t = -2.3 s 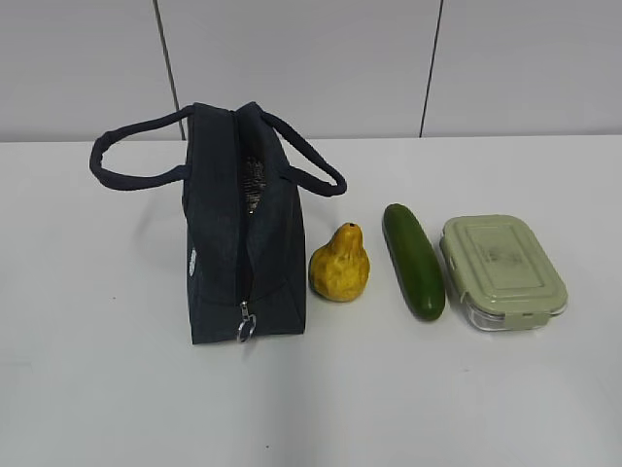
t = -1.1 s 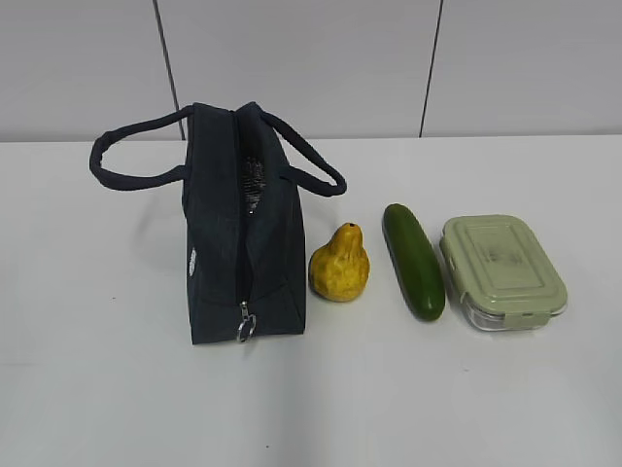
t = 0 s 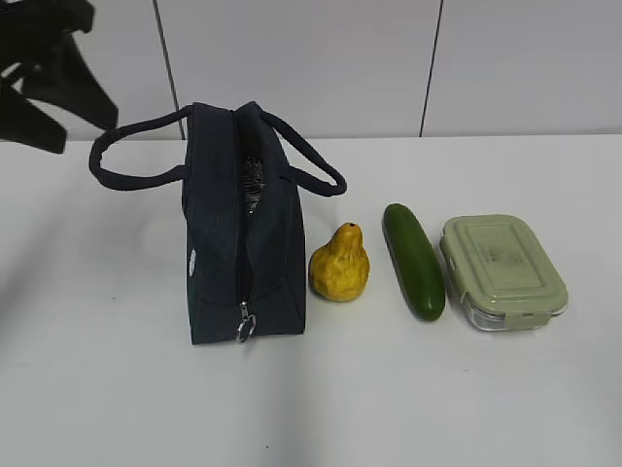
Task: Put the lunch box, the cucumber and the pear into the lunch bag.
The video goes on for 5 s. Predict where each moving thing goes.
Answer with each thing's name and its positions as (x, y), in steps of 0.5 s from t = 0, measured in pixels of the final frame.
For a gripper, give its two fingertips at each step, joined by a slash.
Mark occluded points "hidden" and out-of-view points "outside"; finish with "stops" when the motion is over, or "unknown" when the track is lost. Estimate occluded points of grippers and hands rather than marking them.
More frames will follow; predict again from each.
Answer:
navy lunch bag: (243, 223) (243, 223) (242, 223) (240, 227) (235, 234) stops
robot's left gripper: (69, 140)/(112, 121) (169, 150)/(202, 130) (195, 170)/(210, 161) (204, 170)/(204, 170) (196, 184)/(196, 184) stops
robot's right gripper: outside outside outside outside outside outside outside (599, 335)/outside (579, 279)/outside (574, 237)/(613, 255) (545, 241)/(580, 265)

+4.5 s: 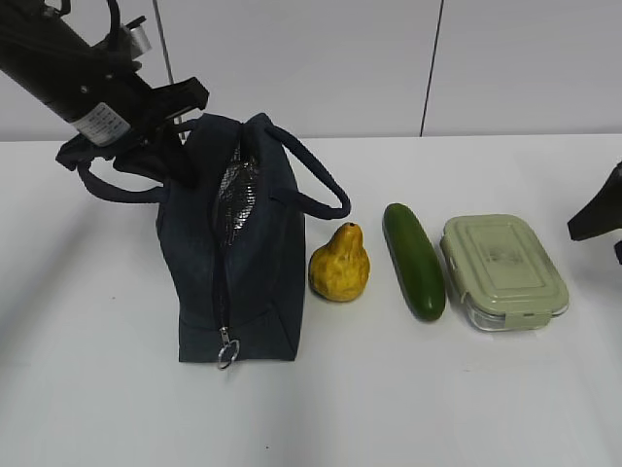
green-lidded lunch box: (503, 271) (503, 271) (503, 271) (503, 271) (503, 271) (501, 272) (489, 270) (476, 225) (427, 119) (336, 86) (332, 129)
green cucumber: (414, 261) (414, 261) (414, 261) (414, 261) (414, 261) (414, 261) (405, 260) (396, 260) stops
robot's left gripper: (196, 185)/(196, 185) (196, 186)/(196, 186) (196, 186)/(196, 186) (196, 187)/(196, 187) (194, 188)/(194, 188) (191, 190)/(191, 190) (190, 190)/(191, 190) (190, 190)/(191, 190) (209, 180)/(209, 180) (212, 176)/(212, 176) (240, 155)/(240, 154)
robot's right gripper: (575, 239)/(614, 257) (546, 241)/(581, 264) (534, 234)/(563, 255) (527, 233)/(554, 253) (517, 248)/(543, 267) (491, 257)/(517, 273) (490, 257)/(508, 271) (483, 238)/(501, 256) (461, 69)/(474, 95) (321, 64)/(338, 95) (323, 94)/(342, 120)

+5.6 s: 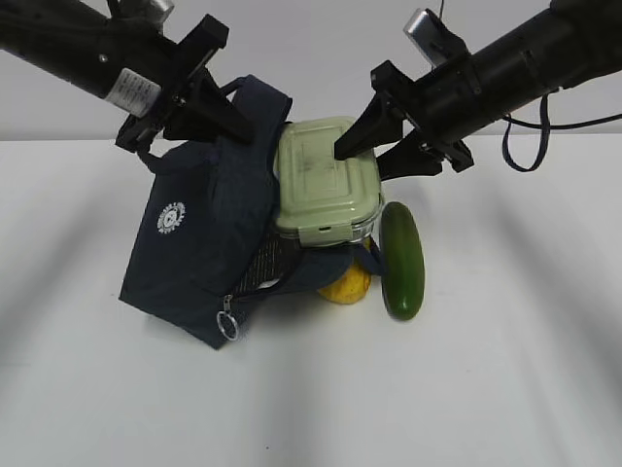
navy lunch bag: (233, 218) (254, 188) (264, 179) (244, 197) (224, 214) (215, 218) (206, 222) (199, 226) stops
green-lidded lunch box: (328, 181) (288, 164) hidden hidden (238, 245) (226, 243) (214, 241) (204, 239) stops
green cucumber: (401, 260) (401, 260) (401, 260) (421, 256) (441, 253) (441, 253) (441, 253) (440, 253) (437, 254) (400, 161) (317, 116)
yellow pear: (342, 268) (342, 268) (342, 268) (354, 268) (366, 269) (368, 270) stops
robot's left gripper: (253, 141)/(254, 140) (300, 112)/(300, 111) (310, 93)/(310, 93) (282, 75)/(282, 75) (225, 133)/(225, 133) (200, 158)/(200, 158) (179, 171)/(179, 171) (177, 172)/(177, 172) (178, 172)/(178, 172) (181, 170)/(181, 170) (183, 166)/(183, 166)
robot's right gripper: (333, 159)/(357, 177) (281, 130)/(305, 152) (268, 127)/(292, 151) (257, 119)/(295, 161) (330, 134)/(373, 142) (406, 201)/(446, 185) (408, 242)/(446, 226) (417, 265)/(448, 243) (423, 271)/(444, 255) (405, 195)/(431, 183) (295, 95)/(327, 112)

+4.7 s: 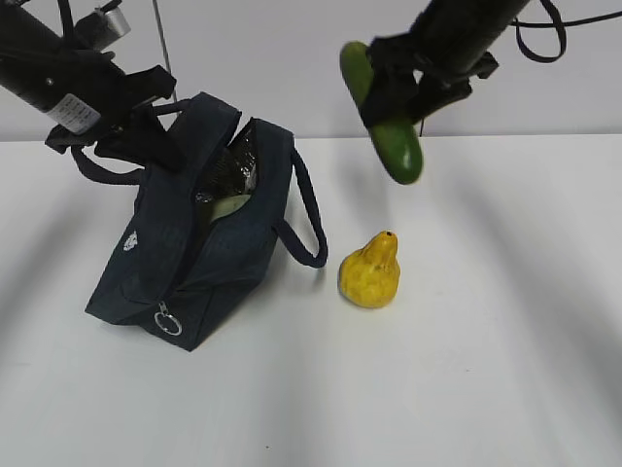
green cucumber: (381, 112) (283, 120) (236, 167) hidden hidden hidden hidden hidden hidden hidden hidden
yellow pear: (370, 272) (370, 272) (370, 272) (370, 272) (370, 272) (370, 272) (370, 272) (370, 272) (370, 272) (370, 267) (363, 244)
robot's left gripper: (181, 168)/(181, 168) (187, 161)/(187, 161) (189, 157)/(189, 157) (191, 156)/(191, 156) (190, 157)/(190, 157) stops
robot's right gripper: (368, 131)/(398, 129) (258, 124)/(292, 144) (210, 169)/(243, 195) (194, 169)/(241, 207) (253, 136)/(302, 151) (349, 193)/(398, 187) (372, 257)/(419, 244) (354, 269)/(398, 258) (347, 261)/(390, 251) (357, 259)/(381, 253) (353, 201)/(376, 195)

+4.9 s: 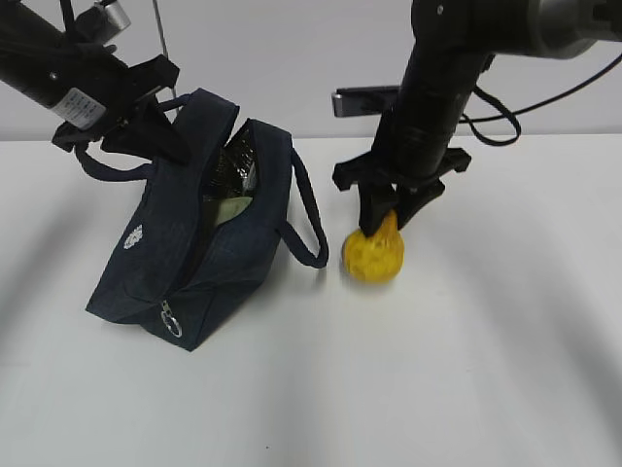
navy lunch bag: (199, 223) (200, 224) (200, 224) (200, 225) (200, 225) (201, 225) (206, 221) (332, 172) (332, 198) (332, 212) (334, 213)
green-lidded lunch box: (207, 238) (207, 239) (206, 240) (206, 241) (206, 241) (206, 241) hidden hidden (330, 252) (334, 251) (336, 251)
yellow pear: (374, 248) (329, 230) (284, 212) (249, 201) (248, 199) (251, 199) (250, 196) (322, 151) (328, 176) (328, 196) (329, 203)
robot's left gripper: (188, 161)/(188, 161) (188, 161)/(188, 161) (187, 161)/(187, 161) (186, 161)/(186, 161) (186, 161)/(186, 161) (186, 161)/(186, 161) (191, 158)/(191, 158) (286, 137)/(286, 137) (301, 164)/(301, 164) (273, 184)/(302, 169) (254, 165)/(292, 147)
robot's right gripper: (363, 239)/(386, 232) (305, 100)/(330, 101) (239, 143)/(262, 151) (219, 131)/(267, 149) (268, 134)/(309, 141) (280, 179)/(313, 184) (280, 190)/(281, 190) (352, 95)/(352, 95) (361, 148)/(362, 148) (338, 152)/(376, 146) (359, 86)/(406, 80)

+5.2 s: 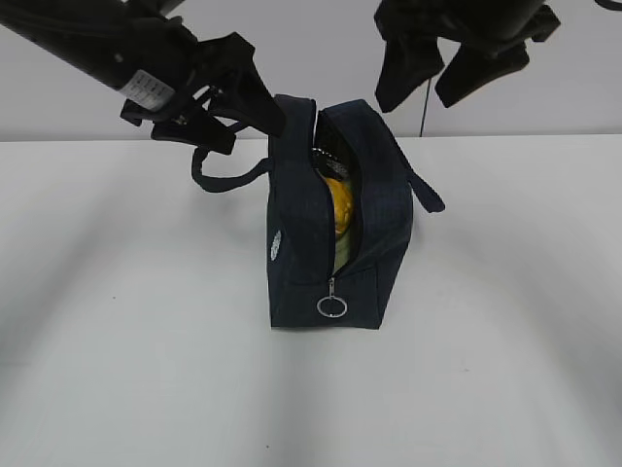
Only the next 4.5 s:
green-lidded lunch box: (336, 251) (336, 251) (336, 251) (336, 251) (336, 251) (336, 251) (336, 251) (336, 251) (342, 241) (348, 230)
robot's left gripper: (244, 146)/(283, 131) (212, 138)/(249, 128) (193, 155)/(229, 150) (191, 159)/(226, 155) (186, 164)/(220, 162) (186, 164)/(220, 163) stops
robot's right gripper: (384, 106)/(433, 100) (405, 261)/(447, 241) (390, 368)/(411, 329) (347, 374)/(364, 333) (326, 362)/(341, 322) (323, 340)/(331, 319) (319, 340)/(324, 327) (322, 323)/(323, 322) (342, 305)/(342, 305) (347, 257)/(347, 257)

